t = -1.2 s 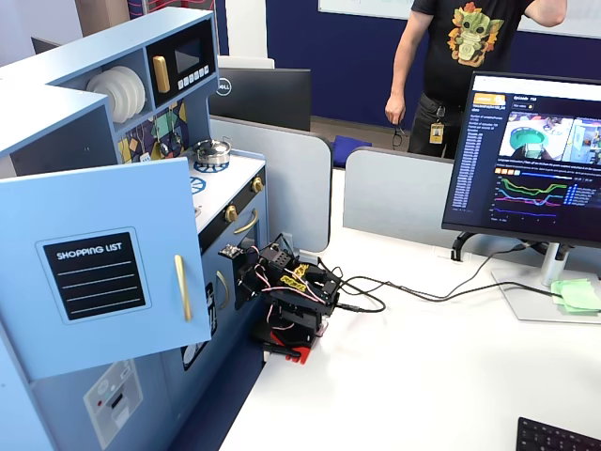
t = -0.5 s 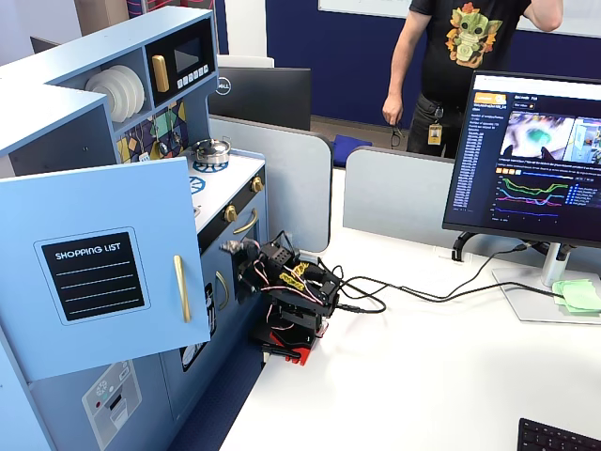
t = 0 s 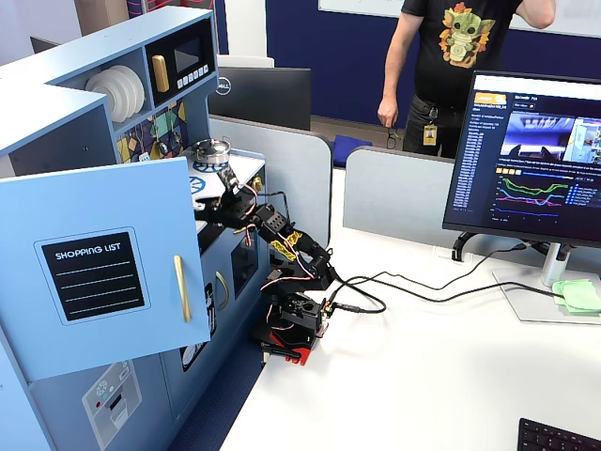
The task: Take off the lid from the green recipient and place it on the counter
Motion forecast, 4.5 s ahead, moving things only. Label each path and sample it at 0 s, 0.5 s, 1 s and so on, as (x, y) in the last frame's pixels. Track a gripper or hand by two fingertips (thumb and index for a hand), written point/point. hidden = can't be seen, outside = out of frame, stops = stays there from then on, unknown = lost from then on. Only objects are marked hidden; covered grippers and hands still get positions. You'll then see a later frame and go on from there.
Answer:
green lid: hidden hidden hidden hidden (163, 149) (181, 163) (196, 183) stops
black robot gripper: (182, 217)/(184, 211) (169, 199)/(174, 183) (166, 201)/(174, 186) (168, 196)/(172, 188) (174, 171)/(179, 165) (191, 168)/(197, 162) (202, 188)/(208, 182) (196, 191)/(210, 185) (217, 253)/(227, 247) (234, 300)/(239, 294)
bystander's left hand: (394, 123)/(389, 128) (384, 122)/(379, 126) (413, 8)/(419, 16) outside outside outside (370, 118)/(365, 122) (377, 116)/(373, 122) (391, 114)/(386, 121) (399, 114)/(394, 120)
bystander's right hand: outside outside (468, 23)/(467, 31) outside outside outside (521, 83)/(532, 92) outside outside outside
operator's hand: outside outside outside outside outside (591, 383)/(577, 348) (577, 390)/(568, 354) outside outside outside

